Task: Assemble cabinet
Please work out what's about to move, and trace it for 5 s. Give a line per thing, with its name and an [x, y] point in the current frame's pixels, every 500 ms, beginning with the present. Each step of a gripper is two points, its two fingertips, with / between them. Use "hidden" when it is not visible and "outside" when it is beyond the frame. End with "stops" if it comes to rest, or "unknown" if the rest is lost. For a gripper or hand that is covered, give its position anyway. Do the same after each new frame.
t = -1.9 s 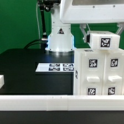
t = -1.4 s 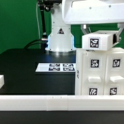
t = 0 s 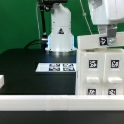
gripper: [105, 42]/[111, 44] [103, 27]/[116, 27] [99, 28]/[121, 27] [99, 31]/outside [99, 29]/[121, 27] [103, 31]/[116, 29] [109, 34]/[105, 30] [107, 35]/[102, 31] [106, 36]/[102, 32] [104, 40]/[100, 35] [102, 42]/[99, 37]

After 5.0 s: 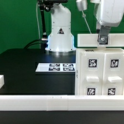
white cabinet top block: [102, 40] [101, 40] [101, 40] [102, 41] [101, 41] [101, 42] [102, 42] [103, 43] stops
gripper: [102, 42]/[99, 37] [99, 41]/[99, 37] [93, 41]/[107, 38] [90, 41]/[110, 38] [91, 40]/[114, 39] [93, 41]/[113, 41] [98, 41]/[112, 42] [106, 41]/[109, 43] [105, 42]/[109, 44] [104, 33]/[117, 33] [99, 31]/[123, 29]

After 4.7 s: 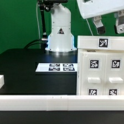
gripper: [103, 34]/[118, 33] [98, 30]/outside [95, 31]/[122, 28] [97, 33]/[116, 29] [104, 35]/[110, 32] [105, 41]/[110, 37] [100, 42]/[108, 39] [97, 41]/[115, 39] [94, 42]/[117, 40] [96, 41]/[117, 40] [97, 42]/[114, 40]

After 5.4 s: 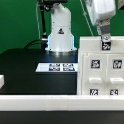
gripper: [104, 42]/[106, 41] [107, 42]/[106, 42] [105, 33]/[118, 32] [101, 34]/[123, 32] [96, 36]/outside [95, 36]/[121, 32] [99, 36]/[114, 32] [100, 40]/[110, 35] [98, 47]/[109, 42] [96, 46]/[112, 43] [93, 46]/[116, 44]

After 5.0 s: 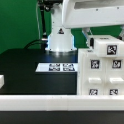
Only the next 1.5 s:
gripper: [93, 46]/[116, 44] [93, 45]/[116, 45] [96, 44]/[113, 45] [102, 44]/[106, 46]

